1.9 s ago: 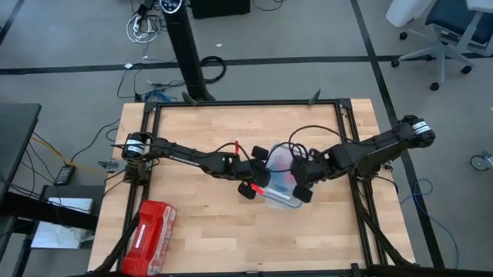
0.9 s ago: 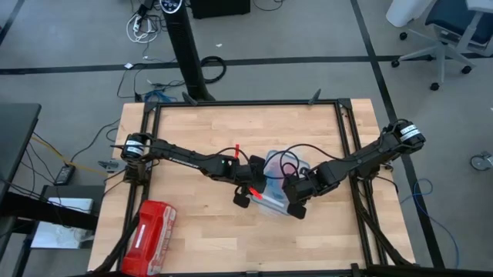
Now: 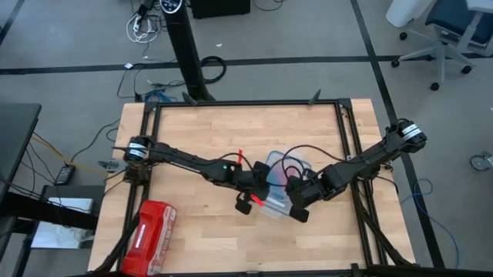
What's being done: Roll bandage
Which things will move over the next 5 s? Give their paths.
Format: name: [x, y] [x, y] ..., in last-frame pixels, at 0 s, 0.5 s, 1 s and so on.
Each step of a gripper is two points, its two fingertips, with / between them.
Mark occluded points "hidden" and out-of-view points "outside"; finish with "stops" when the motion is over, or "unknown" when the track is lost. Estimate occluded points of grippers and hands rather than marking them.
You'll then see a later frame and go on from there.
robot's left gripper: [265, 188]/[263, 193] [268, 189]/[266, 193] [268, 189]/[266, 193] [267, 189]/[265, 194] [267, 189]/[265, 194] [267, 189]/[265, 193] [267, 188]/[265, 193] [267, 182]/[266, 187] [259, 167]/[258, 171] [265, 170]/[265, 174] [261, 170]/[261, 173]
robot's right gripper: [294, 198]/[294, 196] [291, 204]/[292, 202] [297, 176]/[298, 176] [299, 168]/[299, 168] [299, 170]/[299, 170] [297, 171]/[297, 171] [298, 184]/[298, 184] stops

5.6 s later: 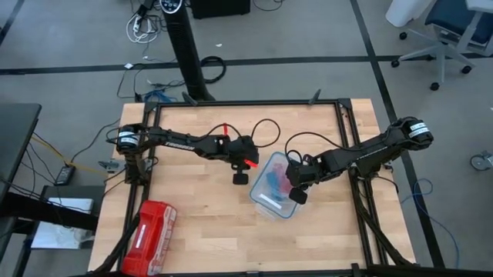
clear plastic box with blue-rimmed lid: [280, 185] [281, 185] [284, 188] [285, 189] [286, 189] [285, 189] [285, 189] [286, 190] [289, 190] stops
robot's left gripper: [254, 165]/[254, 165] [256, 166]/[256, 166] [263, 179]/[263, 179] [253, 163]/[253, 163] [260, 182]/[260, 182] [242, 204]/[242, 204] [242, 210]/[242, 211] [259, 182]/[259, 182] [264, 187]/[264, 187] [262, 187]/[262, 187] [260, 183]/[260, 183]
robot's right gripper: [294, 183]/[294, 183] [294, 183]/[294, 183] [296, 183]/[296, 183] [294, 182]/[294, 182] [294, 182]/[295, 182] [294, 182]/[294, 182] [293, 182]/[293, 182] [293, 182]/[293, 182] [294, 182]/[294, 182] [297, 178]/[297, 178] [305, 175]/[305, 175]

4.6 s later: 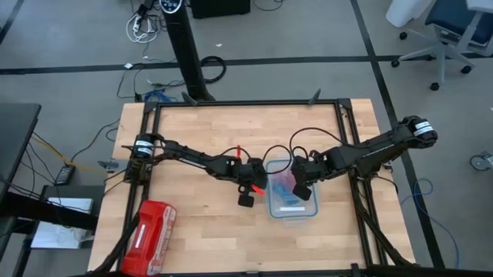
clear plastic box with blue-rimmed lid: [291, 189] [292, 189] [292, 189] [292, 189] [291, 190] [291, 190] [290, 185] [285, 183] stops
robot's left gripper: [261, 187]/[261, 187] [259, 183]/[259, 183] [261, 183]/[261, 183] [264, 185]/[264, 185] [266, 187]/[266, 187] [268, 190]/[268, 190] [266, 185]/[266, 185] [261, 178]/[261, 178] [258, 177]/[258, 177] [270, 181]/[270, 181] [267, 180]/[267, 180]
robot's right gripper: [298, 177]/[298, 177] [311, 173]/[311, 173] [320, 183]/[320, 182] [316, 186]/[316, 186] [313, 188]/[313, 188] [311, 184]/[311, 184] [310, 184]/[310, 184] [313, 181]/[313, 181] [320, 181]/[320, 181] [320, 186]/[320, 186] [314, 188]/[314, 188]

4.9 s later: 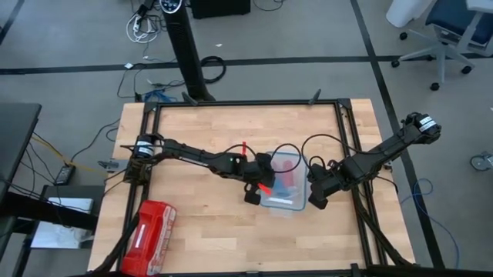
clear plastic box with blue-rimmed lid: [285, 182] [282, 179] [275, 177] [265, 175] [257, 174] [256, 173] [255, 173] [254, 173] [253, 173] stops
robot's left gripper: [270, 182]/[270, 182] [266, 179]/[266, 179] [263, 180]/[263, 180] [258, 180]/[258, 180] [259, 180]/[259, 180] [257, 172]/[257, 172] [245, 167]/[245, 167] [225, 166]/[225, 166] stops
robot's right gripper: [316, 187]/[316, 187] [306, 186]/[306, 186] [297, 181]/[297, 181] [286, 179]/[286, 179] [280, 179]/[280, 179] [282, 179]/[282, 179] [284, 179]/[284, 179] [287, 177]/[287, 177] [279, 174]/[279, 174] [274, 175]/[274, 175] [270, 177]/[270, 177]

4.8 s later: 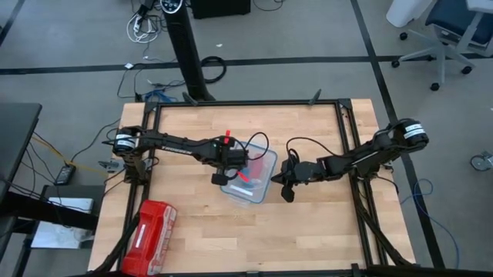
clear plastic box with blue-rimmed lid: [249, 173] [250, 173] [255, 178] [261, 181] [260, 179] [261, 178] [261, 176] [262, 175] [262, 175] [263, 176] [267, 177]
robot's left gripper: [230, 166]/[230, 166] [231, 166]/[231, 166] [236, 167]/[236, 167] [240, 172]/[240, 172] [240, 174]/[240, 174] [241, 174]/[241, 174] [241, 174]/[241, 174] [241, 167]/[241, 167] [239, 166]/[239, 166] [241, 161]/[241, 161] [263, 177]/[263, 177]
robot's right gripper: [271, 177]/[271, 177] [272, 179]/[272, 179] [277, 187]/[277, 187] [285, 190]/[285, 190] [282, 184]/[282, 184] [282, 180]/[282, 180] [282, 179]/[282, 179] [286, 179]/[286, 179] [298, 180]/[298, 180] [299, 181]/[299, 181] [292, 176]/[292, 176]

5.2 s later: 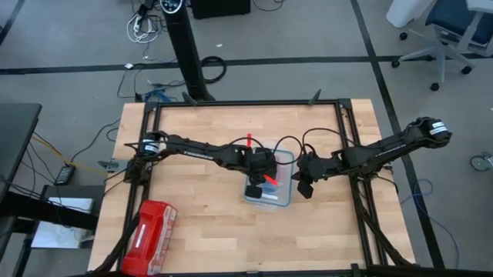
clear plastic box with blue-rimmed lid: [269, 178] [269, 178] [266, 180] [259, 185] [259, 183] stops
robot's right gripper: [292, 178]/[292, 178] [302, 185]/[302, 185] [294, 179]/[294, 179] [281, 175]/[281, 175] [284, 173]/[284, 173] [281, 179]/[281, 179] [297, 172]/[297, 172] [275, 175]/[275, 175] [287, 164]/[287, 164] [291, 158]/[291, 158] [291, 146]/[291, 146]

